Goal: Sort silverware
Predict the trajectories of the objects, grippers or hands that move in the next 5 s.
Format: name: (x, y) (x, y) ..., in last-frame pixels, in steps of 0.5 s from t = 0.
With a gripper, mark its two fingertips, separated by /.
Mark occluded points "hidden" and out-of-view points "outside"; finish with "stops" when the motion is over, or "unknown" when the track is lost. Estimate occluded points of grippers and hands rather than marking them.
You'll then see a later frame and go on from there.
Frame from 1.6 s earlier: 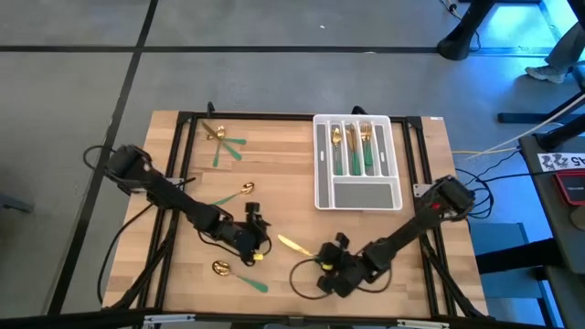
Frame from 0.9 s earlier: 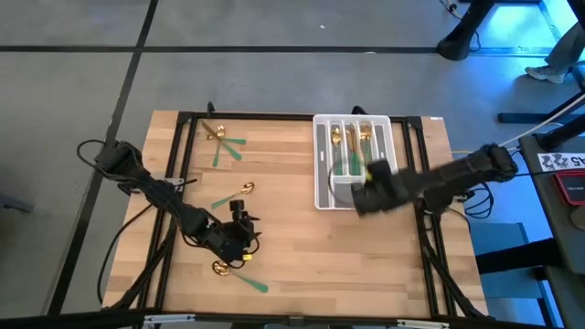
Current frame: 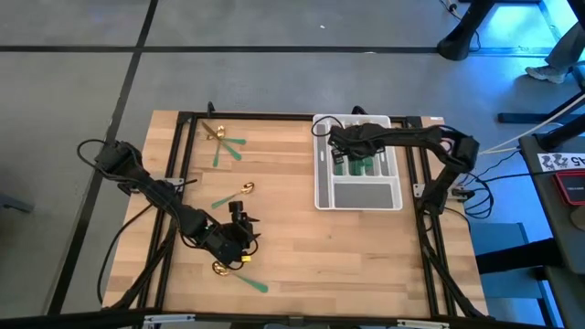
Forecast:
large gold spoon with green handle: (239, 276) (239, 276) (239, 276) (239, 276) (245, 274) (262, 268) (277, 256) (278, 249) (278, 248) (296, 243) (330, 190)
robot's left gripper: (260, 221)/(261, 233) (260, 221)/(261, 233) (254, 234)/(254, 246) (231, 270)/(225, 281) (236, 263)/(235, 267) (256, 263)/(256, 264) (267, 253)/(267, 254) (267, 247)/(267, 248) (268, 246)/(267, 248) (262, 227)/(261, 235) (254, 205)/(256, 213)
robot's right gripper: (354, 153)/(356, 153) (353, 149)/(359, 147) (316, 195)/(320, 189) (310, 244)/(314, 237) (302, 253)/(305, 245) (296, 269)/(294, 261) (300, 258)/(300, 250) (300, 259)/(300, 252) (299, 252)/(299, 251) (312, 252)/(312, 252) (341, 210)/(341, 210)

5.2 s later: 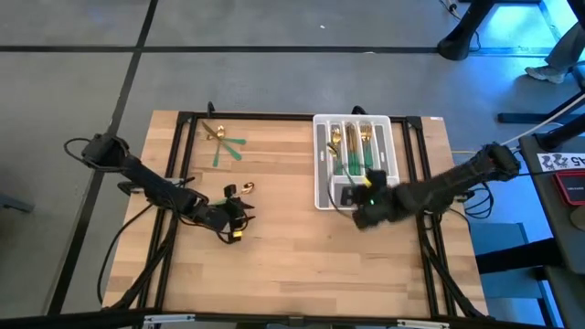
large gold spoon with green handle: (344, 168) (340, 152) stops
small gold spoon with green handle: (233, 196) (233, 196) (233, 196) (233, 196) (233, 196) (233, 196) (233, 196) (240, 198) (265, 213) (279, 227) (284, 231)
robot's left gripper: (255, 208)/(256, 216) (256, 208)/(257, 216) (257, 211)/(257, 219) (256, 211)/(258, 218) (263, 204)/(264, 211) (231, 190)/(234, 198) (234, 188)/(238, 196) (247, 201)/(247, 201) (273, 210)/(273, 210) (284, 227)/(284, 227) (285, 226)/(285, 226)
robot's right gripper: (352, 188)/(352, 188) (348, 162)/(348, 162) (343, 169)/(345, 170) (331, 171)/(339, 167) (310, 244)/(315, 234) (306, 257)/(310, 246) (319, 275)/(323, 263) (315, 265)/(319, 253) (295, 246)/(300, 237) (270, 241)/(275, 230) (278, 229)/(282, 223)

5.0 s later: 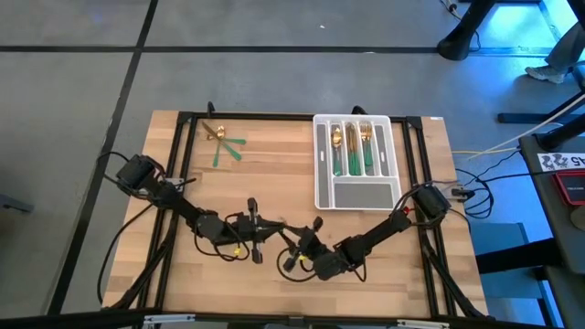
small gold spoon with green handle: (284, 231) (292, 230) (336, 168) (337, 161) (337, 154) stops
gold knife with green handle: (222, 142) (222, 142) (222, 142) (222, 142) (222, 142) (222, 142) (222, 142) (222, 142) (222, 142) (242, 155) (273, 192)
small gold fork with green handle: (225, 140) (225, 140) (225, 140) (225, 140) (225, 140) (225, 140) (225, 140) (225, 140) (225, 140) hidden (235, 150)
robot's left gripper: (285, 226)/(285, 226) (283, 223)/(284, 231) (278, 216)/(280, 228) (279, 212)/(282, 224) (278, 213)/(281, 225) (278, 214)/(281, 225) (261, 178)/(267, 186) (229, 148)/(239, 152) (224, 133)/(233, 135) (241, 153)/(246, 154) (263, 179)/(265, 181)
robot's right gripper: (278, 229)/(282, 223) (283, 225)/(283, 225) (326, 181)/(327, 181) (337, 159)/(337, 159) (333, 168)/(333, 168) (333, 163)/(337, 164) (333, 150)/(337, 146) (342, 148)/(347, 142) (331, 154)/(336, 149) (327, 181)/(330, 175) (315, 188)/(318, 181)

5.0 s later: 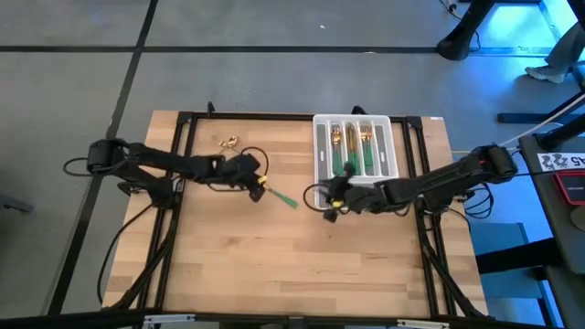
gold knife with green handle: (273, 192) (273, 191) (272, 191) (271, 196) (263, 212) (262, 216) (263, 216) (265, 217) (266, 217) (265, 212) (265, 211)
robot's left gripper: (263, 179)/(265, 181) (242, 180)/(243, 181) (238, 183)/(238, 183) (245, 192)/(245, 192) (248, 201)/(248, 202) (245, 211)/(247, 223) (244, 216)/(245, 224) (244, 220)/(244, 223) (248, 219)/(248, 222) (248, 215)/(248, 216) (246, 211)/(248, 219)
robot's right gripper: (315, 188)/(318, 181) (271, 203)/(273, 195) (265, 194)/(269, 184) (270, 204)/(271, 200) (266, 218)/(265, 217) (261, 216)/(261, 216) (258, 210)/(258, 210) (266, 215)/(266, 209) (275, 221)/(275, 211) (274, 217)/(274, 216) (272, 214)/(272, 213)

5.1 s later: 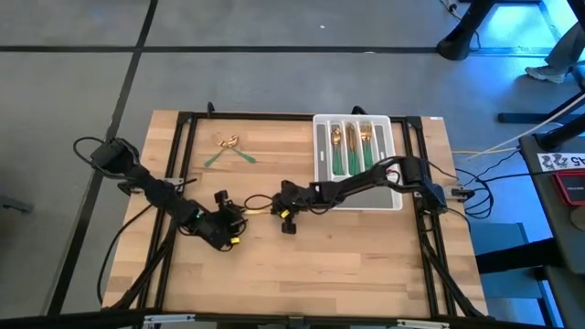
gold knife with green handle: (265, 211) (267, 215) (269, 215) (270, 217) (271, 219) (271, 218) (276, 218) (279, 221) (276, 225) stops
robot's left gripper: (246, 209)/(249, 220) (246, 211)/(248, 222) (246, 220)/(246, 220) (250, 219)/(250, 219) (258, 218)/(258, 219) (257, 215)/(257, 225) (253, 216)/(254, 225) (254, 223)/(254, 223) (251, 224)/(251, 224) (253, 220)/(253, 223) (264, 221)/(264, 232)
robot's right gripper: (271, 214)/(271, 213) (270, 217)/(270, 216) (268, 207)/(268, 205) (275, 221)/(275, 210) (280, 220)/(280, 219) (278, 218)/(278, 218) (278, 216)/(278, 216) (288, 224)/(288, 216) (294, 228)/(293, 222) (289, 229)/(288, 229) (282, 232)/(282, 232)

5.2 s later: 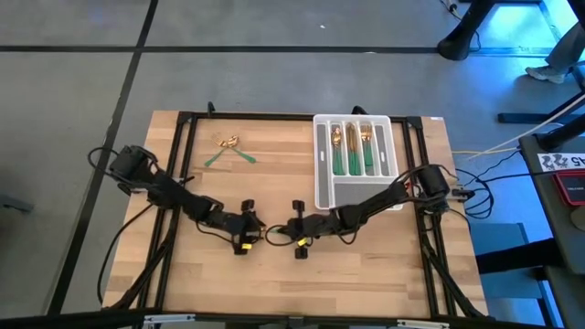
robot's left gripper: (266, 227)/(265, 238) (266, 232)/(265, 234) (266, 237)/(266, 237) (269, 231)/(269, 232) (277, 230)/(277, 230) (270, 224)/(270, 233) stops

